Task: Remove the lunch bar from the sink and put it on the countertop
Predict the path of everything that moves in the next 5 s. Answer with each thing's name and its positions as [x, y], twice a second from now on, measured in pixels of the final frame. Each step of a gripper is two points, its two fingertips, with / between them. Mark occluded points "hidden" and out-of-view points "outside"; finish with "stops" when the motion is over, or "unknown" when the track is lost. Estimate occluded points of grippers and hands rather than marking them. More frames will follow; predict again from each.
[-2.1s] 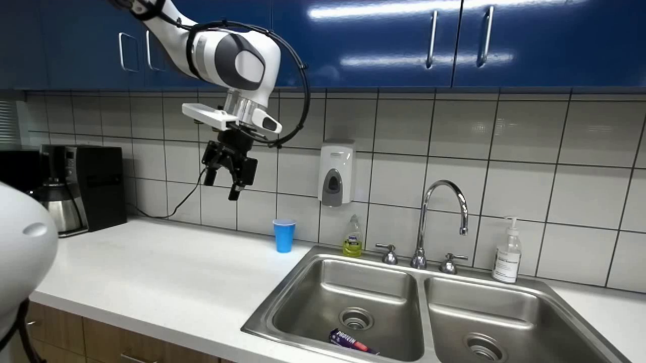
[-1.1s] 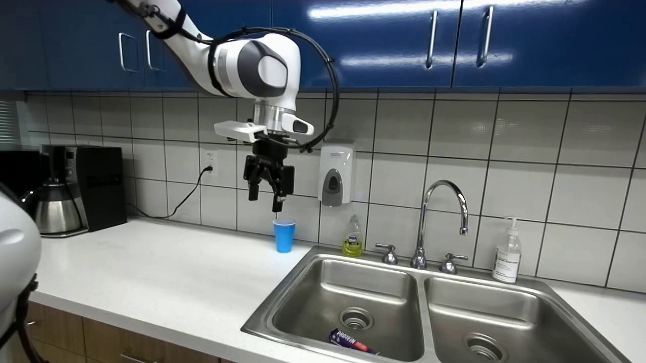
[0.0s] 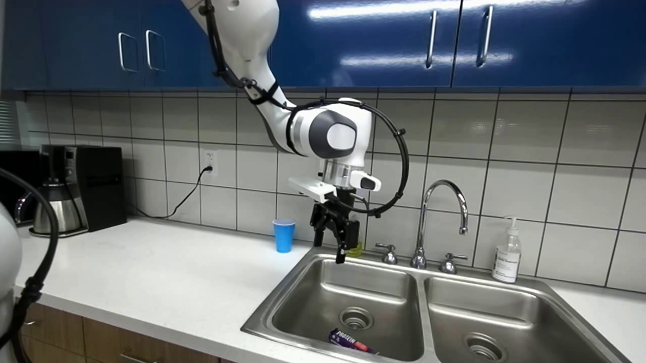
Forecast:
gripper: [340, 263]/[318, 248] [350, 278]/[327, 264] [351, 296]/[329, 283] [352, 316]/[329, 302] [361, 329]/[336, 314] [368, 340]/[342, 326] [373, 344]/[347, 330] stops

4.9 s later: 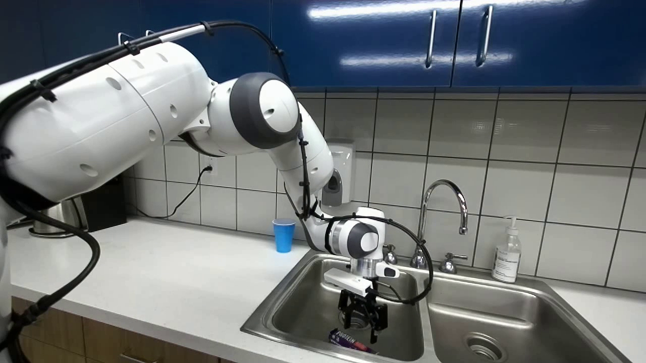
gripper: [374, 343]/[348, 330] [357, 346]/[339, 327] [349, 348]/[339, 326] [347, 349]/[343, 327] [350, 354]/[351, 332] [349, 355]/[352, 334] [349, 356]/[354, 336] [348, 358]/[354, 338] [348, 360]/[353, 342] [350, 355]/[352, 347] [350, 353]/[352, 346]

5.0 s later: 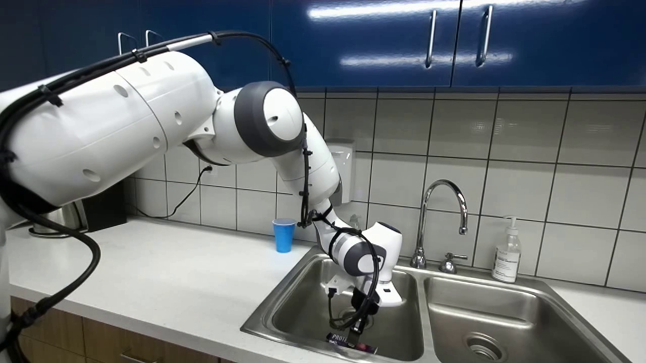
purple wrapped protein bar: [351, 344] [354, 327] [354, 310] [345, 300] [330, 298] [315, 291] [295, 285] [276, 286] [258, 289] [240, 293] [239, 294]
gripper: [350, 353]/[352, 346] [354, 334]/[355, 327] [356, 316]/[355, 309] [348, 306]/[343, 300] [335, 302]/[327, 297] [323, 294]/[312, 293] [303, 284]/[292, 284] [281, 286]/[270, 287] [259, 289]/[247, 291] [248, 293]/[235, 294] [252, 291]/[228, 294]

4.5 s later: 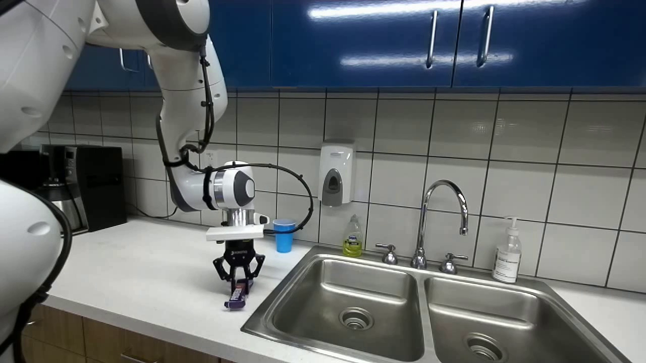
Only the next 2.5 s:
gripper: [247, 293]/[235, 294] [253, 291]/[227, 293] [255, 284]/[222, 287] [252, 273]/[220, 273] [248, 277]/[215, 274] [243, 283]/[208, 281]

